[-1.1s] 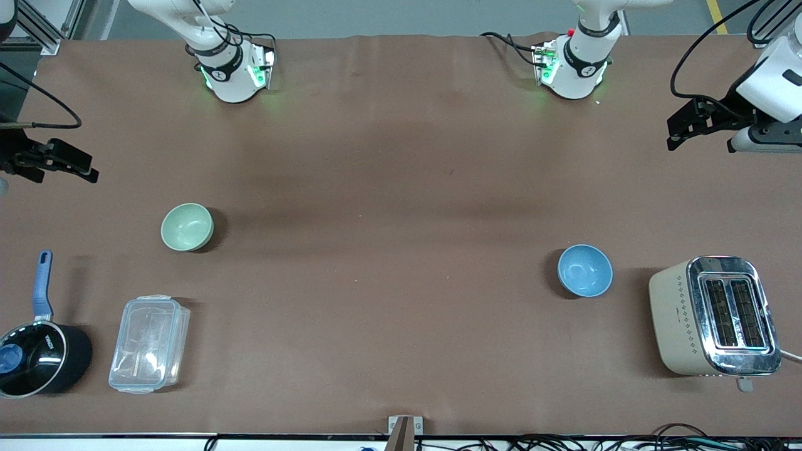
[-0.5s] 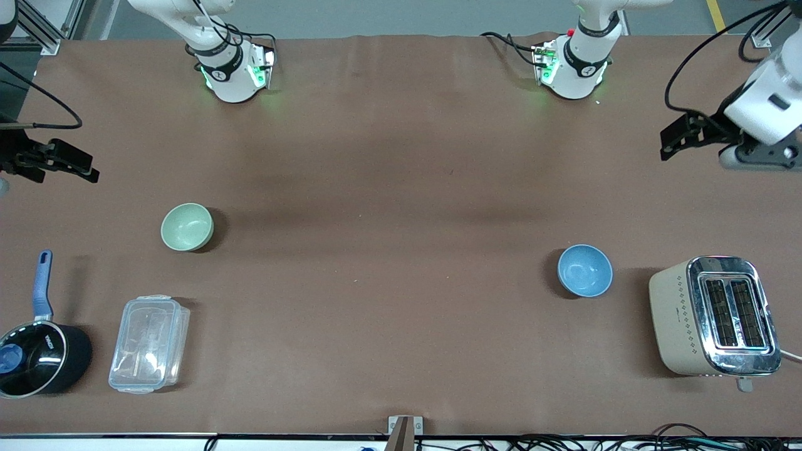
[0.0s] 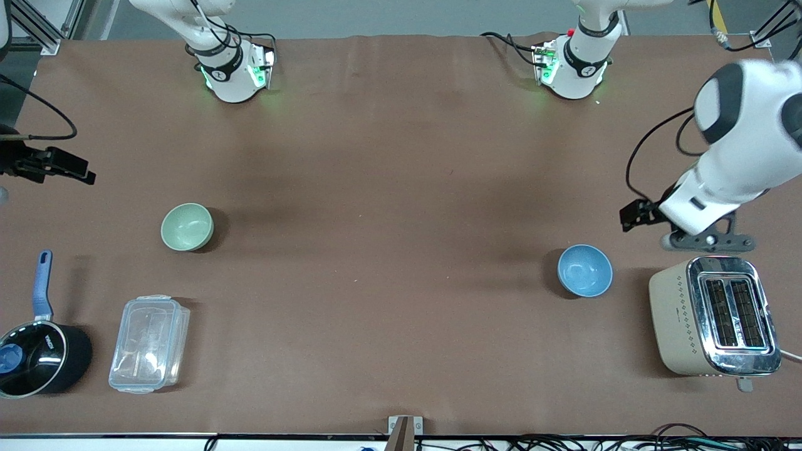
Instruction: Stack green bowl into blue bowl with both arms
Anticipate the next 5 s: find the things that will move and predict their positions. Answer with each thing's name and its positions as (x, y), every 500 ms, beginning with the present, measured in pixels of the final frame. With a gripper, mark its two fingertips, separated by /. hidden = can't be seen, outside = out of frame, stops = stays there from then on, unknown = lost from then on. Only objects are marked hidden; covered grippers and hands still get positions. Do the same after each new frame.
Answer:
green bowl: (187, 227) (187, 227) (187, 227) (188, 226) (190, 224) (190, 223) (185, 222) (214, 219) (278, 217) (339, 217) (373, 217)
blue bowl: (585, 271) (585, 271) (585, 271) (550, 263) (509, 254) (464, 245) (409, 233) (393, 232) stops
robot's left gripper: (626, 228)/(671, 230) (606, 264)/(644, 266) (597, 273)/(618, 274) (604, 275)/(606, 275) (564, 268)/(566, 268) (482, 239)/(484, 239) (425, 226)/(427, 226) (413, 227)/(416, 227) (425, 247)/(452, 240) (517, 250)/(558, 237) (612, 205)/(663, 199)
robot's right gripper: (46, 178)/(92, 180) (63, 198)/(96, 195) (116, 217)/(144, 213) (151, 229)/(173, 225) (164, 228)/(178, 225) (175, 229)/(177, 229) (161, 231)/(163, 231) (179, 219)/(181, 219) (253, 219)/(255, 219) (315, 214)/(317, 214) (347, 214)/(349, 214)

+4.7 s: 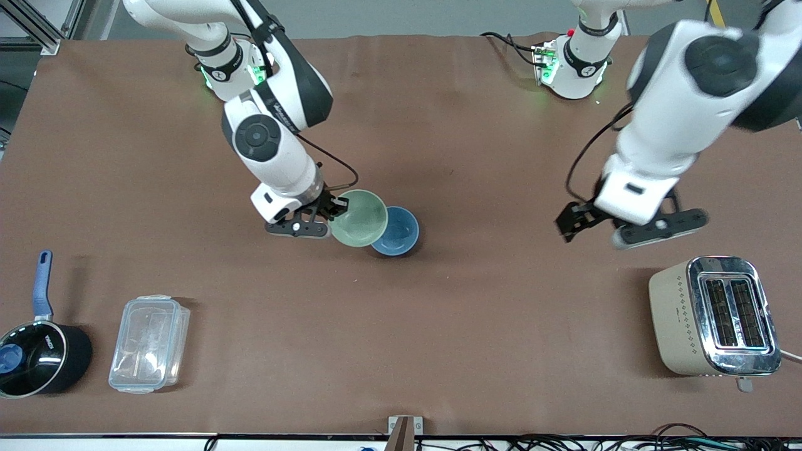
green bowl: (358, 218) (385, 217) (396, 220) (396, 226) (394, 229) stops
robot's left gripper: (569, 237)/(614, 226) (636, 184)/(688, 179) (663, 159)/(717, 156) (657, 155)/(710, 154) (660, 152)/(715, 153) (662, 150)/(717, 151) (662, 150)/(716, 151) (661, 150)/(716, 151) (661, 150)/(715, 151) (662, 150)/(717, 151) (666, 149)/(722, 151)
robot's right gripper: (331, 217)/(332, 217) (361, 214)/(362, 214) (368, 218)/(370, 218) (370, 225)/(373, 225) (367, 228)/(370, 228) (363, 226)/(369, 226) (347, 217)/(365, 219) (243, 217)/(283, 226) (91, 203)/(134, 212) (33, 153)/(82, 159) (27, 160)/(78, 164)

